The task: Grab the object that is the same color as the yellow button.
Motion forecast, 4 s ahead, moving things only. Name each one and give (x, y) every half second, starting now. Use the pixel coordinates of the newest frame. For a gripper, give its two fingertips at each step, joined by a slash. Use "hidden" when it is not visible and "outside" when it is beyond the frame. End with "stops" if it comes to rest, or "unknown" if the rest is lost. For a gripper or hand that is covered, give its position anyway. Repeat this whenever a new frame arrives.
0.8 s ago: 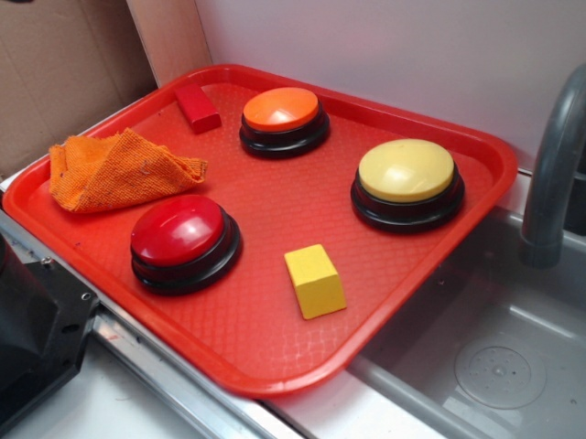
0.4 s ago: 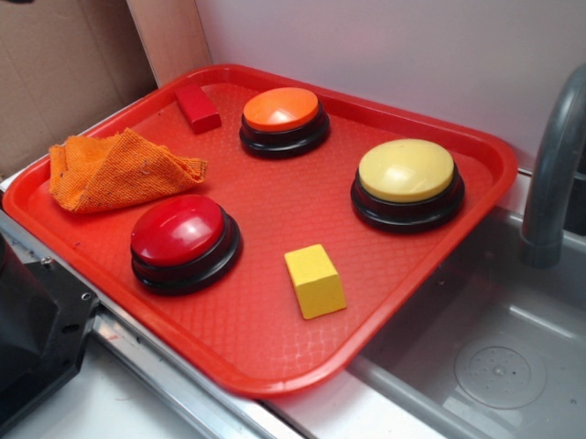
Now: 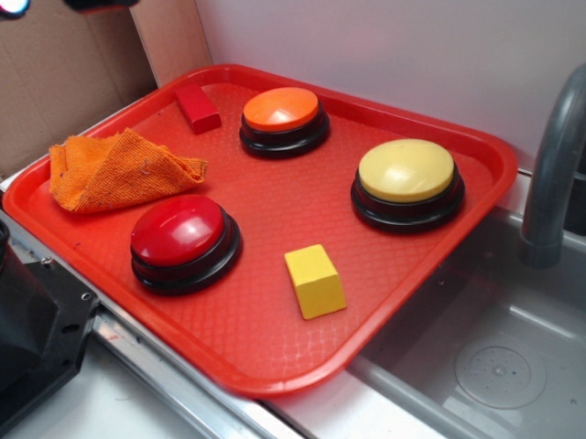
yellow block: (315, 281) (315, 281) (315, 281) (315, 281) (315, 281) (317, 277) (319, 259) (320, 241) (321, 222)
robot's right gripper: (30, 26)/(110, 16) (116, 147)/(215, 105) (225, 240)/(314, 204) (301, 306)/(395, 275) (295, 325)/(389, 301) (304, 327)/(396, 303) (322, 332)/(409, 305) (314, 332)/(378, 312) (305, 268)/(372, 266)

